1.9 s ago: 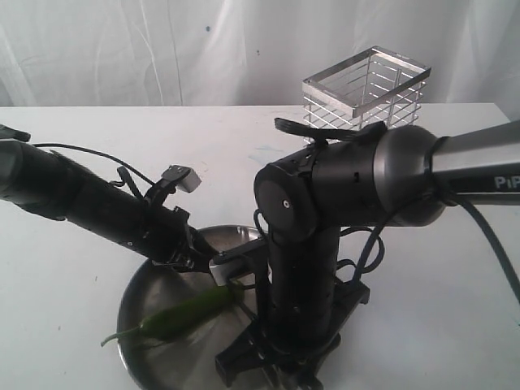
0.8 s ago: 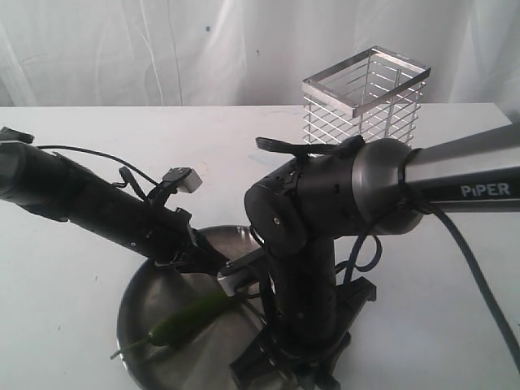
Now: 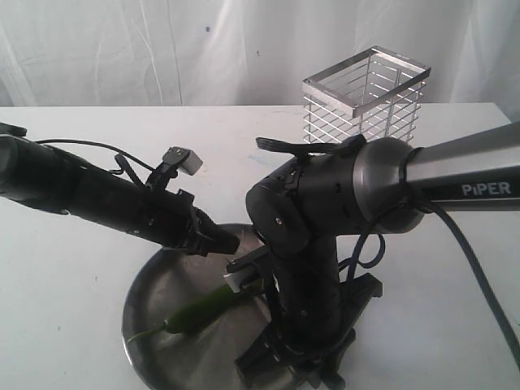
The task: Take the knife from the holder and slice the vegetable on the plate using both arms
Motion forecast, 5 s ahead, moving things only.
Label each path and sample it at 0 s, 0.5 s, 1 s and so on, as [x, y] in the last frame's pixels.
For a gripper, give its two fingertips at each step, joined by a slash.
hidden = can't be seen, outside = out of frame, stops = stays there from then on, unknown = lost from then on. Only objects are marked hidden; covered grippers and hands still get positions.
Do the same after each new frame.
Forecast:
green cucumber: [206, 308] [206, 304] [205, 305] [203, 305] [203, 305] [203, 304] [203, 304] [203, 304] [203, 304] [202, 302] [196, 304]
black knife: [279, 319] [279, 319] [279, 319] [281, 306] [275, 307] [269, 310] [268, 313] [267, 313] [267, 314] [266, 315] [263, 318]
robot's left gripper: [234, 242]/[235, 242] [230, 266]/[232, 267] [227, 263]/[229, 263] [204, 185]/[206, 185] [200, 220]/[202, 221] [210, 225]/[212, 226] [212, 224]/[213, 225] [220, 205]/[221, 205] [234, 238]/[236, 238] [233, 253]/[234, 252] [225, 266]/[226, 266]
robot's right gripper: [317, 386]/[331, 375] [316, 386]/[330, 375] [318, 387]/[332, 376] [316, 362]/[331, 351] outside/[326, 381] outside/[312, 381] outside/[311, 386] outside/[309, 386] outside/[308, 387] outside/[306, 386] outside

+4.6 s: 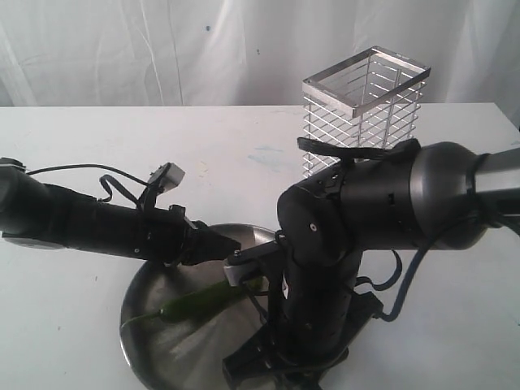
green cucumber: [201, 301] [195, 305] [189, 308] [183, 312] [166, 340] [162, 336] stops
round steel plate: [223, 310] [218, 310] [212, 311] [206, 311] [191, 313] stops
black knife: [266, 315] [262, 318] [258, 321] [255, 324] [266, 319] [263, 313] [258, 311] [252, 309] stops
cucumber slice: [256, 284] hidden hidden hidden [255, 241] hidden hidden hidden [337, 251] stops
robot's left gripper: [233, 253]/[234, 253] [220, 270]/[222, 269] [217, 273]/[219, 273] [214, 277]/[216, 276] [179, 271]/[182, 270] [179, 228]/[181, 228] [179, 211]/[181, 210] [168, 174]/[170, 174] [40, 230]/[43, 229] outside outside
robot's right gripper: outside/[306, 386] outside outside outside outside/[316, 386] [300, 388]/[314, 378] [275, 340]/[289, 330] [279, 301]/[300, 285] [291, 261]/[291, 261] [507, 50]/[507, 50] outside

